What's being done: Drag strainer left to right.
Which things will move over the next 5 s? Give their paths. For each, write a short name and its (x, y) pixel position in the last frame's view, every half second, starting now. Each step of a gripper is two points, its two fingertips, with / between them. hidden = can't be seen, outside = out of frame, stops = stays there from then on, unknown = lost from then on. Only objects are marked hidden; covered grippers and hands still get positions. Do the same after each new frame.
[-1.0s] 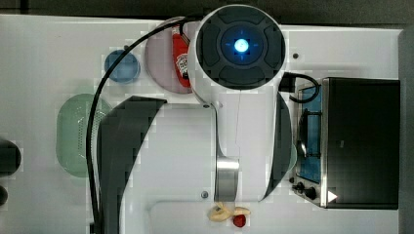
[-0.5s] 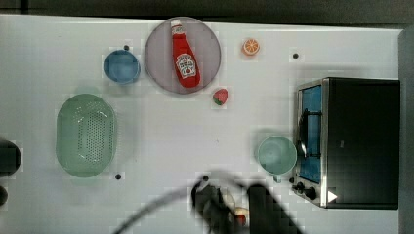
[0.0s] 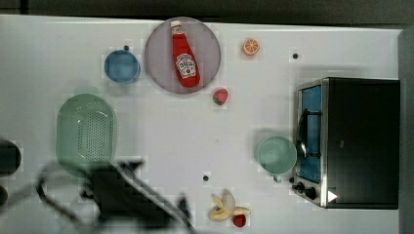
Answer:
green oval strainer: (87, 135) (87, 135) (87, 135) (89, 136) (92, 138) (104, 140) (118, 142) (143, 135) (164, 134) (184, 136) (203, 138)
gripper: (178, 209)/(133, 174) (109, 174)/(84, 148) (89, 176)/(78, 147) (95, 163)/(91, 136) (117, 151)/(115, 126) (125, 157)/(124, 132) (138, 156)/(139, 130) (161, 150)/(162, 124) (188, 152)/(191, 126) (201, 150)/(204, 125) (218, 153)/(219, 127)

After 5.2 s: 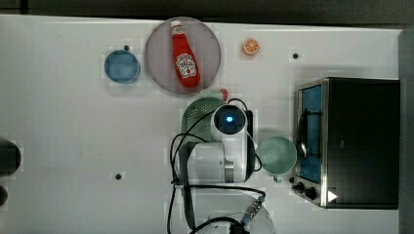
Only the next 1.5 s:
green oval strainer: (211, 138) (222, 137) stops
gripper: (226, 153)/(227, 127) (239, 152)/(239, 126) (237, 154)/(231, 128) (236, 143)/(221, 109)

